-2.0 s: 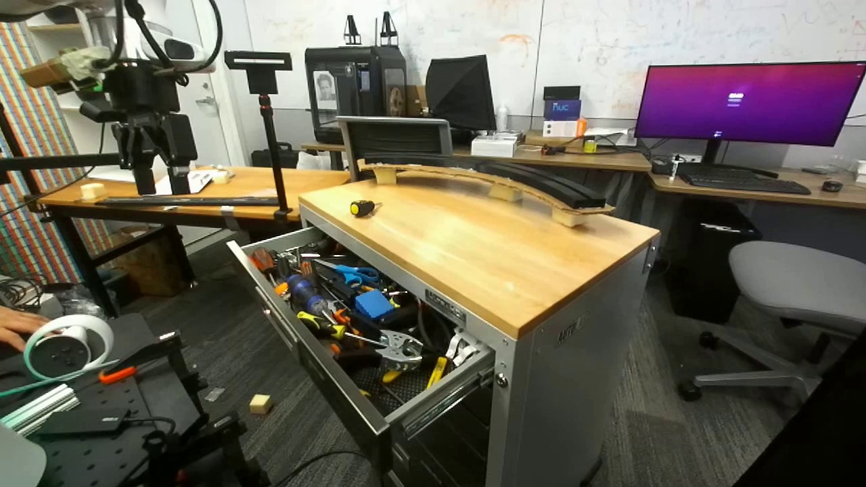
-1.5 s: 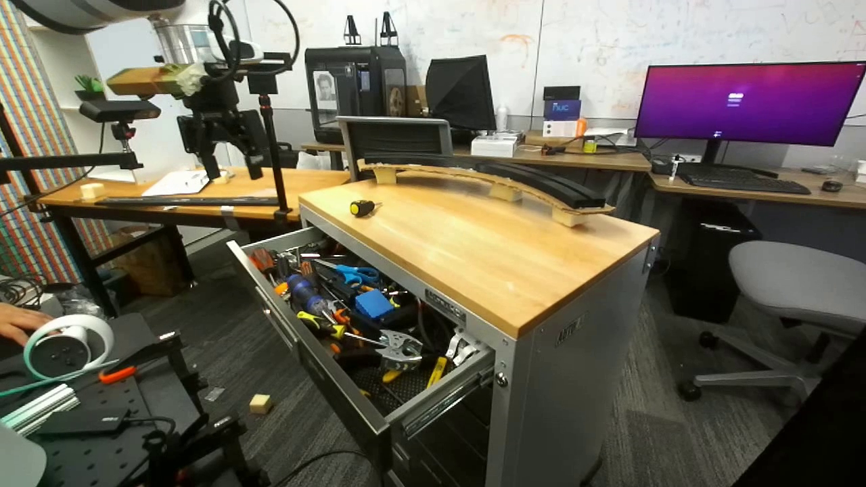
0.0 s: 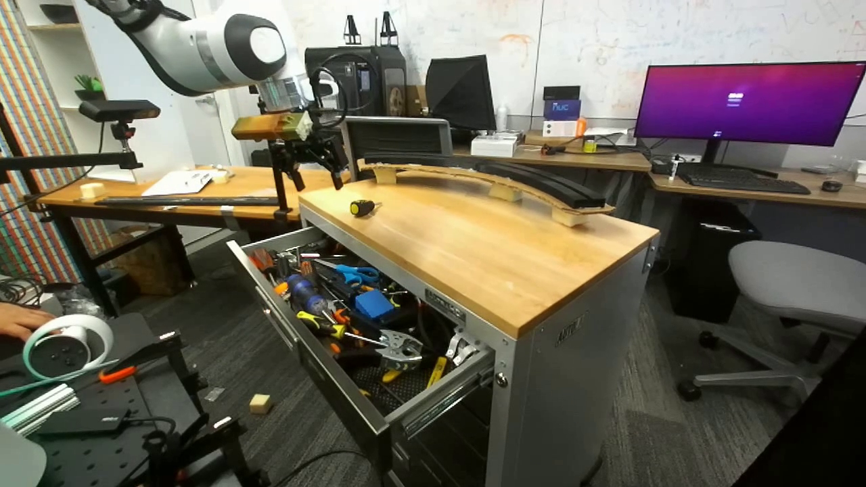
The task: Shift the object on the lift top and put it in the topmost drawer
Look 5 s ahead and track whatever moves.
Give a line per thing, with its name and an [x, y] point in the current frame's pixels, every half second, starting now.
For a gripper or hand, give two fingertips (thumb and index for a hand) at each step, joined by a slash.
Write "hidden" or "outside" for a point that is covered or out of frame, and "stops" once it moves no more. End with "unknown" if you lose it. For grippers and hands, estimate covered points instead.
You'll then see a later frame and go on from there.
black and yellow stubby screwdriver: [364, 208] [364, 208] [364, 208] [364, 208] [363, 208] [343, 217] [317, 229] [302, 252] stops
human hand: [32, 338]/[58, 318] [34, 338]/[59, 318] [32, 338]/[56, 319] [30, 340]/[54, 321] [27, 344]/[52, 322] [24, 347]/[51, 322] [20, 350]/[50, 322] stops
gripper: [339, 188]/[303, 190] [379, 206]/[352, 206] [388, 206]/[365, 207] [383, 209]/[362, 210] [380, 218]/[367, 220] [369, 222]/[363, 223] [336, 228]/[329, 230] [317, 263]/[304, 263] [311, 250]/[291, 251] [231, 258]/[217, 249] [205, 280]/[194, 269]

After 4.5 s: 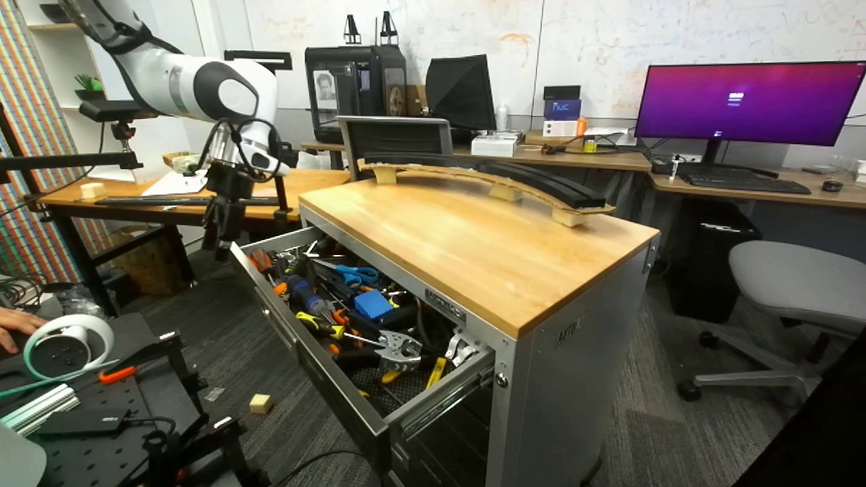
gripper: [224, 260]/[211, 251] [207, 280]/[196, 269] [279, 253]/[266, 248] [332, 243]/[330, 242] [303, 250]/[300, 249] [288, 265]/[286, 265] [297, 264]/[296, 263] [334, 252]/[333, 252] [344, 251]/[343, 251] [305, 237]/[303, 237] [254, 262]/[252, 261]

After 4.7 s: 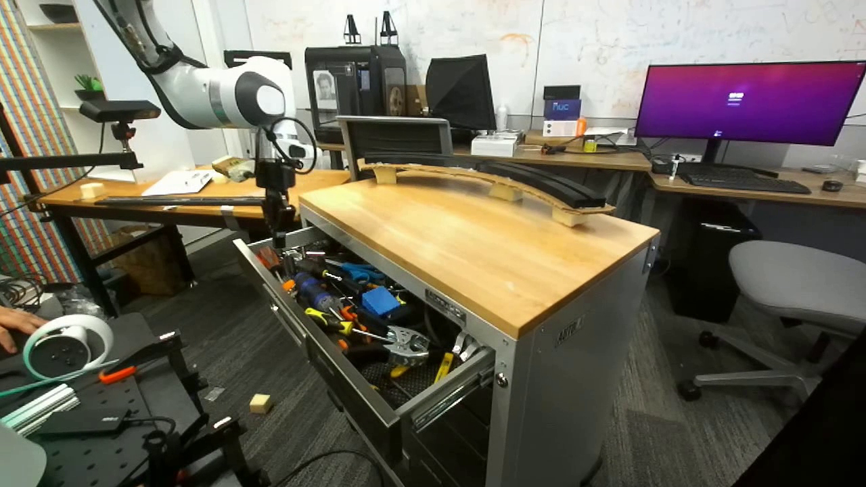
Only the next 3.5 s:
wide metal tool drawer: [361, 315] [361, 315] [364, 314] [386, 303] [408, 292] [417, 288] [424, 285] [430, 281]
gripper: [283, 247]/[281, 246] [228, 267]/[226, 266] [257, 288]/[256, 286] [284, 280]/[282, 280] [315, 271]/[313, 271] [339, 262]/[338, 263] [344, 255]/[342, 256] [334, 197]/[322, 201]

